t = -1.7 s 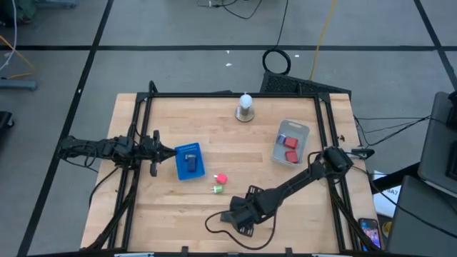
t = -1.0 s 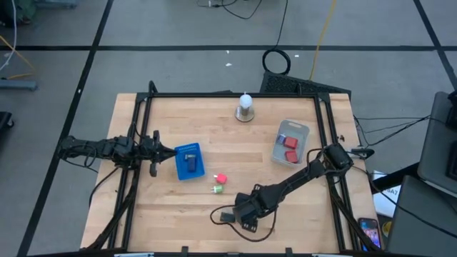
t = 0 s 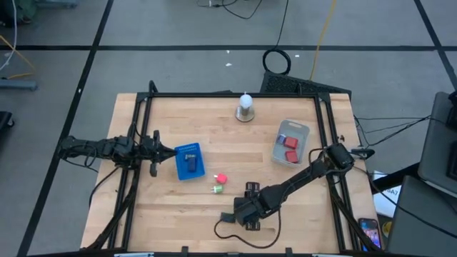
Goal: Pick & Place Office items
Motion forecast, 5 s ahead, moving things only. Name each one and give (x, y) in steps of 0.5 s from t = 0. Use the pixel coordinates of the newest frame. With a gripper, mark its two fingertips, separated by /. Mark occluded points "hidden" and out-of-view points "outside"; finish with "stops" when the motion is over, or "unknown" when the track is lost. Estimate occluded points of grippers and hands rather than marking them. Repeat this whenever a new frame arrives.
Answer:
light blue USB charger: hidden (263, 180) (281, 162) (288, 155) (285, 147) hidden hidden hidden hidden hidden (286, 144)
robot's right gripper: (245, 212)/(246, 202) (249, 208)/(247, 197) (280, 168)/(278, 158) (285, 164)/(284, 154) (283, 154)/(284, 143) (278, 140)/(283, 131) (287, 145)/(292, 137) (290, 149)/(294, 141) (289, 151)/(293, 142) (290, 148)/(296, 137) (281, 144)/(282, 138)

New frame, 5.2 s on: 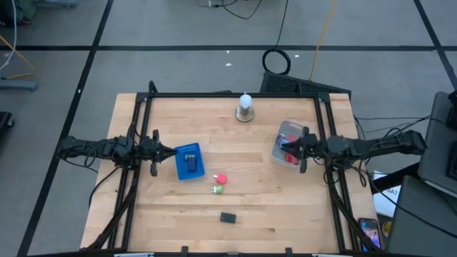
robot's left gripper: (177, 152)/(177, 153) (176, 144)/(176, 145) (177, 145)/(178, 146) (179, 148)/(179, 149) (179, 149)/(179, 150) (179, 149)/(179, 150) (178, 145)/(179, 146) (195, 154)/(195, 154) (222, 173)/(221, 177) (226, 174)/(222, 185) (225, 171)/(222, 182)
robot's right gripper: (282, 146)/(283, 144) (285, 147)/(285, 146) (284, 148)/(284, 148) (286, 153)/(286, 153) (286, 147)/(286, 147) stops

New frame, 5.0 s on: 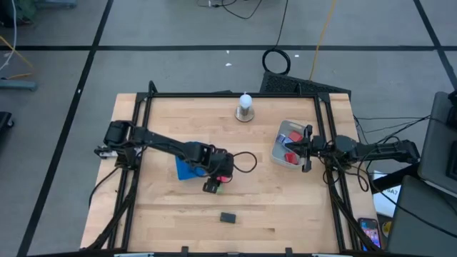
pink wall charger: (221, 178) (222, 178) (222, 178) (219, 175) (201, 164) (183, 152) (183, 146) (197, 145) (219, 148) (231, 152) (243, 155)
robot's left gripper: (225, 171)/(222, 182) (225, 172)/(221, 184) (225, 173)/(221, 183) (226, 170)/(223, 177) (199, 152)/(198, 160) (182, 146)/(182, 153) (181, 142)/(181, 148) (201, 142)/(200, 149) (225, 146)/(224, 153) (236, 148)/(234, 154) (247, 154)/(246, 161)
robot's right gripper: (285, 146)/(285, 146) (285, 146)/(285, 146) (285, 146)/(285, 146) (285, 146)/(285, 146) (284, 146)/(284, 146) (283, 147)/(283, 147) (282, 148)/(282, 148) (284, 151)/(284, 151) (269, 168)/(271, 155) (254, 167)/(262, 155) (247, 164)/(254, 152)

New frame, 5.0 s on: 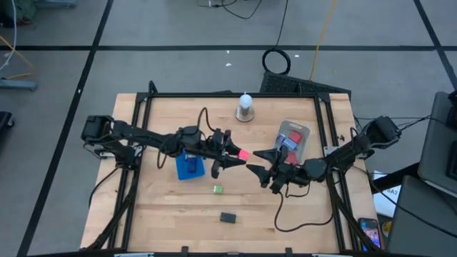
pink wall charger: (243, 155) (247, 157) (247, 157) (247, 157) (251, 157) (273, 147) (281, 142) (274, 148) (281, 144) (290, 137) (289, 136)
robot's left gripper: (247, 154)/(246, 161) (252, 158)/(250, 164) (252, 158)/(250, 164) (251, 159)/(249, 166) (244, 156)/(236, 170) (201, 148)/(200, 154) (191, 152)/(191, 153) (190, 155)/(190, 155) stops
robot's right gripper: (247, 164)/(254, 152) (245, 164)/(252, 152) (245, 161)/(249, 153) (246, 161)/(249, 155) (249, 160)/(253, 153) (273, 155)/(277, 147) (289, 136)/(296, 130) (269, 169)/(269, 160) (283, 140)/(286, 133) (289, 138)/(293, 133) (286, 141)/(293, 132)

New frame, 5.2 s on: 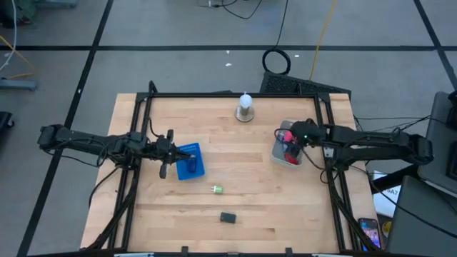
robot's left gripper: (190, 156)/(190, 157) (190, 156)/(190, 157) (190, 157)/(190, 158) (190, 154)/(190, 155) (194, 165)/(194, 165) (222, 193)/(222, 195) (229, 204)/(226, 215) (225, 209)/(223, 222) (228, 210)/(226, 223) (229, 205)/(227, 217) (232, 200)/(231, 207)
robot's right gripper: (284, 140)/(291, 130) (283, 147)/(283, 136) (284, 152)/(284, 152) (283, 153)/(283, 153) (287, 149)/(287, 149) (286, 150)/(286, 150) (285, 150)/(285, 150) (286, 144)/(286, 143) (284, 146)/(284, 145) stops

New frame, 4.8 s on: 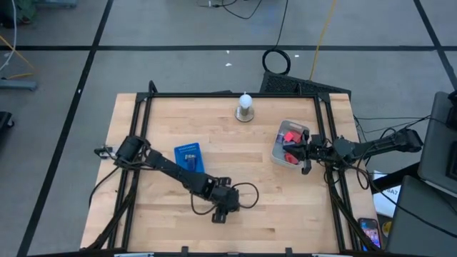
black rectangular charger: hidden hidden hidden (182, 153) (180, 152) (178, 150) (179, 142) hidden hidden hidden (188, 162)
robot's left gripper: (232, 199)/(231, 210) (237, 202)/(235, 209) (204, 168)/(204, 177) (181, 149)/(182, 157) (179, 150)/(179, 157) (178, 149)/(178, 156) (178, 141)/(179, 148) (186, 152)/(188, 158) (186, 156)/(188, 162) (191, 153)/(194, 167) (187, 148)/(188, 156)

